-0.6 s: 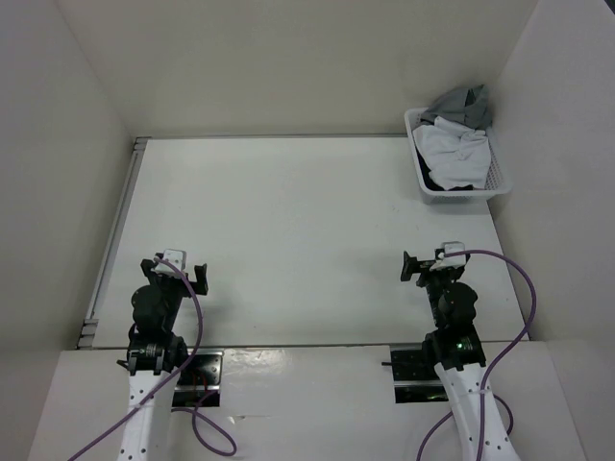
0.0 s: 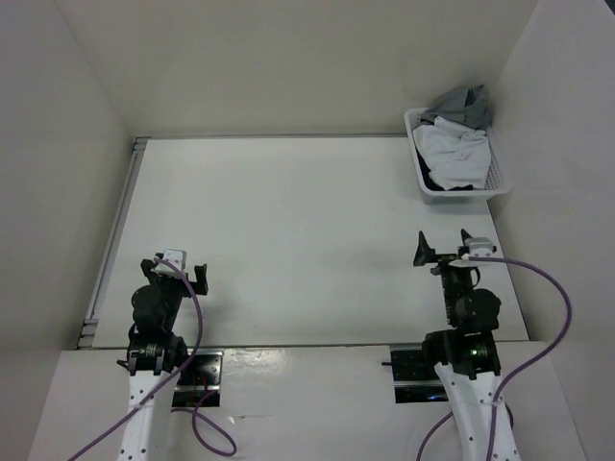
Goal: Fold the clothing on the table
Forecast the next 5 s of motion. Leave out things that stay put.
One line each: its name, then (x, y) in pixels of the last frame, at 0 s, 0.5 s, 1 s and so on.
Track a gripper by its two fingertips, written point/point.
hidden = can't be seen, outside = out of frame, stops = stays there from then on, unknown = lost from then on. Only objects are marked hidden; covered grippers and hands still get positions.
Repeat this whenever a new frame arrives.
white garment: (454, 154) (454, 154) (454, 154) (453, 154) (451, 154) (452, 151) (453, 150) (363, 205) (329, 236) (326, 253) (322, 270)
grey garment: (459, 109) (459, 109) (459, 109) (459, 109) (459, 109) (457, 111) (452, 120) stops
robot's left gripper: (171, 259)/(204, 263) (171, 259)/(204, 263) (171, 260)/(204, 263) (171, 260)/(204, 263) (171, 260)/(204, 264) (171, 260)/(204, 263) (147, 239)/(185, 238) (134, 193)/(173, 188) (164, 217)/(199, 222) (195, 206)/(224, 225) (310, 226)/(324, 252)
robot's right gripper: (423, 228)/(462, 227) (445, 141)/(490, 143) (453, 155)/(486, 157) (438, 164)/(467, 166) (429, 181)/(454, 181) (451, 170)/(453, 170) (457, 109)/(460, 109) (380, 155)/(391, 146) (395, 209)/(425, 193) (421, 223)/(455, 215) (456, 223)/(493, 227)

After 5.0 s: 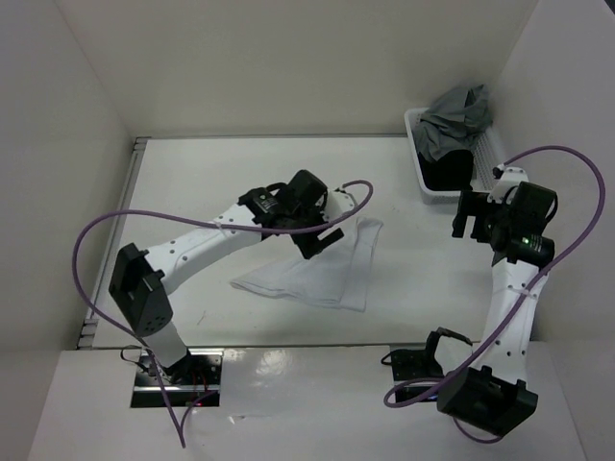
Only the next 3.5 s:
robot's left gripper: (305, 225)/(319, 251) (321, 266)/(336, 287) (330, 289)/(343, 309) (335, 286)/(344, 298) (335, 285)/(341, 292) (327, 280)/(334, 290) (323, 278)/(329, 287) (325, 286)/(325, 287)
robot's right gripper: (455, 222)/(492, 226) (467, 225)/(504, 232) stops

